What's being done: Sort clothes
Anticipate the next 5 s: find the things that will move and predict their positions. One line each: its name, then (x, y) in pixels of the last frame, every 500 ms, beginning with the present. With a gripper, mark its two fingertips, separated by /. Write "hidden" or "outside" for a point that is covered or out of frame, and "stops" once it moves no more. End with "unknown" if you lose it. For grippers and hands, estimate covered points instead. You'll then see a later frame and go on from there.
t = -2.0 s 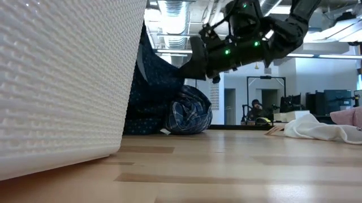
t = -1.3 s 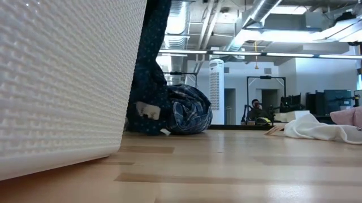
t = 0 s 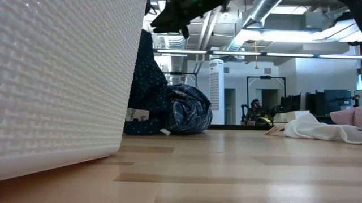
navy dotted garment: (143, 87) (143, 88) (143, 88) (143, 89) (145, 84) (157, 60) (159, 39) (159, 37) (156, 36) (144, 37) hidden
robot's left gripper: (111, 53)/(111, 53) (116, 58)/(116, 59) (118, 42)/(118, 42) (122, 18)/(119, 15) (122, 6)/(115, 2) (122, 2)/(114, 0) (143, 6)/(141, 7) (154, 7)/(154, 7) (149, 0)/(149, 0) (124, 11)/(125, 11) (113, 49)/(113, 50)
robot's right gripper: (152, 25)/(155, 30) (166, 37)/(170, 47) (161, 64)/(166, 70) (153, 83)/(160, 87) (156, 81)/(156, 81) (161, 16)/(161, 16) outside outside outside (163, 10)/(164, 18) (167, 7)/(168, 16)

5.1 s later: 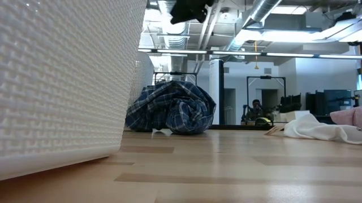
robot's left gripper: (112, 56)/(112, 56) (114, 61)/(116, 62) (115, 37)/(118, 36) outside outside (119, 5)/outside (129, 23)/(129, 5) (135, 44)/(140, 28) stops
robot's right gripper: (171, 11)/(172, 20) (201, 23)/(200, 30) (232, 48)/(228, 51) (251, 39)/(247, 42) (274, 26)/(270, 31) (276, 25)/(272, 30) (281, 30)/(277, 34) (290, 28)/(285, 33) (325, 20)/(315, 27) outside/(354, 18) outside

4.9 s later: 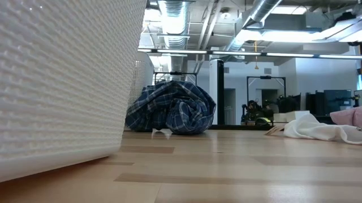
pink garment: (351, 118) (351, 118) (351, 118) (351, 118) (351, 118) (351, 118) (350, 118) (347, 117) (343, 116) (338, 103) (332, 89)

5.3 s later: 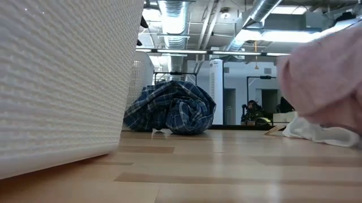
pink garment: (329, 80) (304, 44) (263, 10) (223, 2) (205, 3) (185, 11) (164, 19) (148, 25) hidden hidden hidden
white sock: (318, 132) (309, 131) stops
robot's left gripper: (143, 43)/(149, 27) (151, 39)/(153, 24) outside outside outside outside outside outside/(133, 0) (115, 25)/(116, 25) (102, 36)/(102, 36) (112, 53)/(113, 53)
robot's right gripper: outside (346, 9)/(346, 9) outside outside outside outside outside (146, 0)/(146, 1) (138, 16)/(140, 20) (147, 19)/(150, 27) (152, 22)/(153, 30)

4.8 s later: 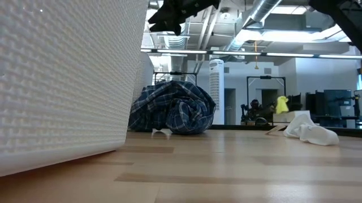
blue plaid garment: (171, 109) (172, 109) (173, 108) (176, 108) stops
white woven basket: (66, 80) (68, 78) (69, 76) (70, 70) stops
white woven basket: (116, 91) (117, 91) (118, 90) (119, 89) (124, 87) stops
robot's left gripper: (108, 39)/(109, 40) (113, 69)/(113, 70) (109, 80)/(110, 80) (102, 96)/(102, 96) (111, 93)/(113, 94) (116, 48)/(122, 48) outside outside outside outside outside
robot's right gripper: (150, 20)/(152, 28) (156, 25)/(156, 33) (155, 19)/(154, 28) (156, 18)/(155, 28) (156, 18)/(155, 28) (163, 19)/(162, 29) outside/(193, 3) outside outside outside outside

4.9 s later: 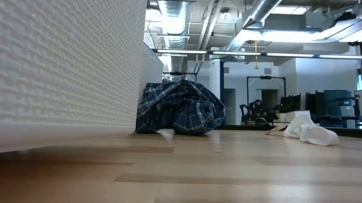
white sock: (309, 131) (309, 131) (309, 131) (310, 132) (308, 132) (294, 118) (266, 86) (239, 54) hidden hidden hidden
robot's right gripper: outside (320, 47)/(308, 55) (316, 108)/(307, 107) (311, 131)/(303, 127) (310, 143)/(304, 138) (308, 138)/(307, 138) (297, 110)/(297, 110) (261, 28)/(261, 28) outside outside outside

